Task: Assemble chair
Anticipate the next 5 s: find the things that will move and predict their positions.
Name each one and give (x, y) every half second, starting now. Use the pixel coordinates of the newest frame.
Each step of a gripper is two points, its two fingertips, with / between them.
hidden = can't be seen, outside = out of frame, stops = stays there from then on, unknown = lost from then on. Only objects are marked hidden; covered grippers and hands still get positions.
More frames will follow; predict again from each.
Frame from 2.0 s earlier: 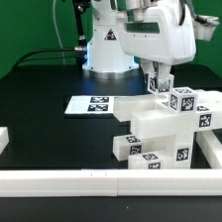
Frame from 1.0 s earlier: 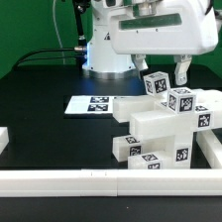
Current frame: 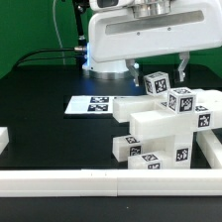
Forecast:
white cube chair nut: (157, 84) (158, 84) (159, 85) (161, 86) (162, 86) (162, 86) (162, 86) (162, 86) (161, 86) (163, 87) (164, 88)
white chair assembly: (176, 128) (176, 128) (177, 130) (177, 131) (177, 131) (177, 131) (177, 131) (177, 131) (175, 132) (174, 133) (173, 134)
gripper: (139, 85)/(180, 81) (151, 84)/(168, 83) (153, 85)/(167, 85) (154, 84)/(160, 87) (152, 84)/(164, 88) (145, 80)/(181, 79) (141, 84)/(182, 81) (151, 88)/(174, 86) (155, 87)/(172, 87) (157, 88)/(168, 90) (163, 88)/(169, 91)

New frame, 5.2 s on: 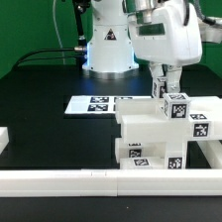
white cube chair nut: (164, 88) (164, 88) (164, 88) (163, 89) (163, 90) (169, 90) (172, 90) (172, 90) (173, 90) (175, 90) (178, 91)
gripper: (161, 88)/(171, 91) (153, 89)/(190, 89) (141, 91)/(183, 88) (153, 91)/(171, 90) (156, 91)/(171, 92) (164, 91)/(172, 92) (162, 86)/(191, 88) (154, 88)/(196, 88) (159, 93)/(187, 93) (166, 94)/(182, 95) (174, 94)/(185, 95)

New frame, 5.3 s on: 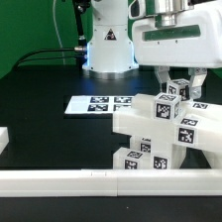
white cube chair nut: (180, 91) (181, 91) (181, 91) (180, 92) (179, 92) (182, 93) (182, 93) (182, 93) (183, 93) (184, 94) (185, 94)
white chair assembly: (171, 134) (171, 134) (171, 134) (170, 134) (169, 134) (169, 134) (169, 134) (169, 134) (168, 134) stops
gripper: (172, 94)/(188, 96) (167, 89)/(206, 92) (163, 90)/(206, 90) (173, 91)/(194, 91) (173, 90)/(189, 93) (176, 91)/(190, 93) (165, 90)/(206, 93) (165, 93)/(208, 92) (178, 92)/(197, 92) (179, 92)/(194, 93) (181, 94)/(192, 95)

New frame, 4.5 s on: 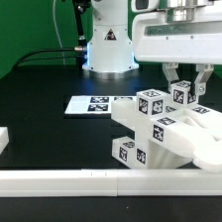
white cube chair nut: (184, 94) (185, 94) (185, 95) (186, 96) (186, 96) (187, 96) (188, 96) (189, 95) (189, 96) stops
white chair assembly: (166, 133) (166, 133) (166, 133) (166, 133) (166, 133) (165, 132) (163, 130) (160, 128) stops
gripper: (179, 92)/(194, 93) (181, 94)/(192, 95) (180, 91)/(212, 93) (174, 92)/(219, 93) (171, 94)/(214, 94) (174, 95)/(194, 96) (179, 93)/(194, 95) (185, 93)/(194, 95) (182, 93)/(197, 96) (172, 92)/(212, 95) (171, 96)/(215, 96)

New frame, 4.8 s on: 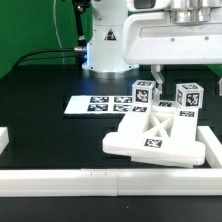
white cube chair nut: (190, 96) (192, 96) (192, 96) (193, 95) (193, 94) (193, 94) (191, 95) (182, 96) (182, 94) (182, 93) (181, 92)
white chair assembly: (158, 128) (160, 129) (162, 128) (166, 127) (163, 126) (158, 124) (155, 125) (153, 132) (156, 129) (158, 125) (159, 123)
gripper: (170, 94)/(214, 94) (182, 96)/(203, 97) (188, 96)/(204, 98) (192, 95)/(204, 98) (196, 95)/(199, 98) (198, 96)/(195, 100) (201, 97)/(197, 101) (203, 94)/(195, 103) (200, 83)/(193, 91) (194, 84)/(188, 93) (191, 84)/(184, 92)

